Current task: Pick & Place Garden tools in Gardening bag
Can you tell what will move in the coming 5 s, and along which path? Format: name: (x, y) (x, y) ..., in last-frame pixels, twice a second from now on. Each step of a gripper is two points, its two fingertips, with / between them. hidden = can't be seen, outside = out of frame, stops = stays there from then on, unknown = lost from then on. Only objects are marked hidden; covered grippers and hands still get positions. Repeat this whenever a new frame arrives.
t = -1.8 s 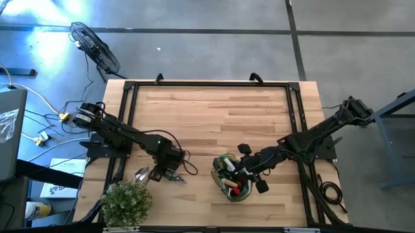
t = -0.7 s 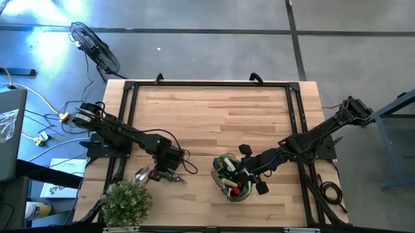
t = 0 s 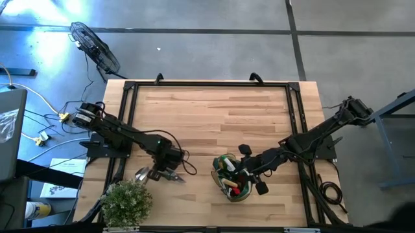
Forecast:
green pruning shears: (168, 173) (166, 166) (170, 153) (174, 139) (177, 120) (171, 106) (170, 114) (171, 126) (177, 132) (181, 132) (195, 130)
robot's left gripper: (164, 168)/(163, 170) (164, 158)/(163, 160) (162, 143)/(162, 145) (168, 126)/(167, 128) (169, 112)/(169, 114) (162, 100)/(163, 102) (158, 100)/(159, 103) (168, 116)/(168, 118) (174, 121)/(174, 124) (178, 124)/(178, 127) (193, 123)/(193, 125)
robot's right gripper: (234, 182)/(231, 175) (234, 182)/(231, 175) (234, 182)/(231, 175) (235, 181)/(232, 175) (235, 181)/(232, 175) (235, 181)/(232, 175) (234, 181)/(232, 175) (232, 182)/(230, 175) (226, 167)/(225, 160) (222, 158)/(222, 151) (219, 151)/(220, 138)

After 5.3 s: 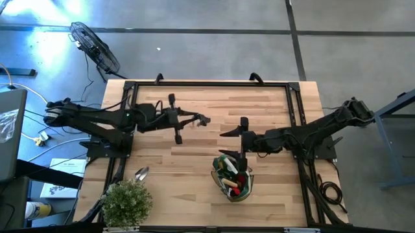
green pruning shears: (202, 121) (207, 119) (208, 116) (209, 115) (210, 116) (211, 116) (210, 116) (210, 118) (210, 119) (210, 119) (215, 119)
robot's left gripper: (199, 116)/(199, 118) (206, 112)/(206, 114) (206, 110)/(206, 113) (207, 110)/(207, 112) (209, 110)/(210, 112) (209, 110)/(210, 112) (209, 111)/(210, 113) (209, 111)/(209, 113) (208, 109)/(209, 114) (206, 106)/(207, 110) (202, 106)/(203, 110)
robot's right gripper: (219, 150)/(220, 136) (218, 139)/(221, 126) (216, 129)/(219, 116) (215, 128)/(217, 114) (208, 131)/(210, 116) (208, 127)/(210, 114) (208, 123)/(210, 114) (208, 117)/(209, 114) (208, 117)/(209, 114) (209, 117)/(210, 114) (216, 122)/(217, 120)

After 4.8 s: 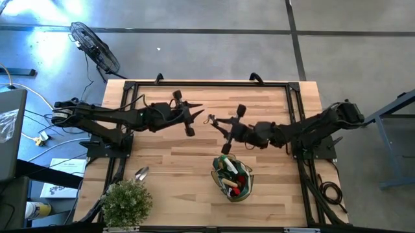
green pruning shears: (211, 119) (222, 120) (222, 124) (217, 131) (206, 134) (206, 135) (206, 136) (206, 137) (207, 137) (208, 138) (207, 135)
robot's left gripper: (203, 105)/(205, 110) (202, 107)/(204, 111) (205, 123)/(205, 128) (199, 125)/(199, 128) (201, 123)/(201, 126) (202, 127)/(203, 129) (204, 129)/(206, 131) (210, 131)/(210, 133) stops
robot's right gripper: (211, 121)/(212, 118) (222, 122)/(224, 119) (224, 123)/(225, 121) (218, 128)/(218, 127) (208, 132)/(208, 132) (208, 133)/(207, 133) (208, 134)/(207, 134) (208, 134)/(207, 134) (208, 135)/(207, 135) (211, 141)/(211, 139) (213, 139)/(213, 137)

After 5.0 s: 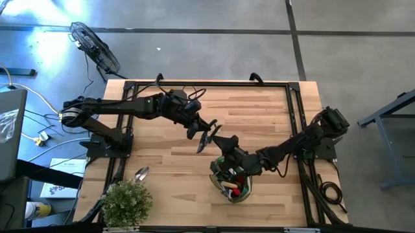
green pruning shears: (207, 135) (204, 125) (200, 114) (201, 119) (201, 120) (202, 121) (203, 122) (204, 123) (204, 123) (213, 120) (229, 134)
robot's left gripper: (210, 129)/(211, 130) (206, 117)/(207, 118) (203, 106)/(204, 108) (202, 113)/(203, 115) (203, 113)/(203, 116) (203, 115)/(204, 117) (205, 116)/(206, 118) (205, 116)/(206, 118) (202, 110)/(206, 120) (198, 112)/(201, 124) (185, 116)/(187, 127)
robot's right gripper: (213, 139)/(213, 137) (217, 135)/(219, 132) (218, 122)/(220, 119) (211, 120)/(214, 117) (208, 127)/(211, 122) (206, 127)/(211, 118) (204, 126)/(207, 118) (205, 124)/(206, 121) (205, 124)/(206, 121) (210, 120)/(211, 118) (227, 133)/(228, 130)

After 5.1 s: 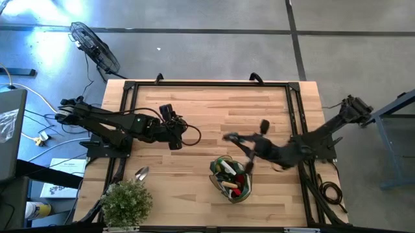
green pruning shears: (233, 138) (242, 160) (230, 166) (226, 161) (227, 160) (228, 162) (228, 162) (236, 164) (241, 167) hidden hidden
green gardening bag: (231, 179) (231, 179) (231, 179) (231, 179) (232, 178) (232, 177) (233, 176) (239, 179) (244, 183) (248, 188) (263, 193)
robot's left gripper: (182, 116)/(185, 127) (182, 122)/(184, 134) (187, 120)/(189, 132) (188, 121)/(190, 132) (186, 123)/(187, 134) stops
robot's right gripper: (232, 138)/(233, 136) (247, 164)/(247, 161) (232, 167)/(232, 164) (222, 162)/(222, 159) (224, 159)/(224, 157) (224, 165)/(224, 163) (227, 166)/(227, 164) (231, 167)/(231, 165) (234, 169)/(234, 168) (239, 172)/(239, 171) (239, 174)/(239, 173)

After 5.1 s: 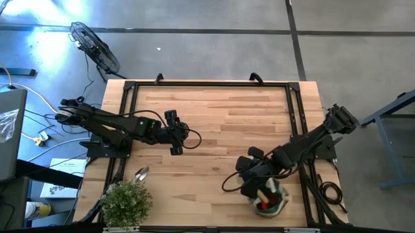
green pruning shears: hidden hidden hidden hidden hidden (262, 176) (265, 177) (266, 178) (268, 179) (275, 182) (276, 183)
green gardening bag: (267, 194) (273, 190) (275, 190) (273, 189) (272, 188) (272, 188) (272, 188) (273, 189) (276, 190) (282, 193) (283, 194)
robot's right gripper: (240, 174)/(240, 173) (242, 174)/(242, 173) (251, 173)/(252, 172) (253, 171)/(254, 170) (252, 171)/(252, 170) (252, 171)/(252, 169) (263, 188)/(263, 186) (263, 189)/(264, 188) (263, 191)/(263, 189) (263, 192)/(263, 191) (266, 196)/(267, 195)

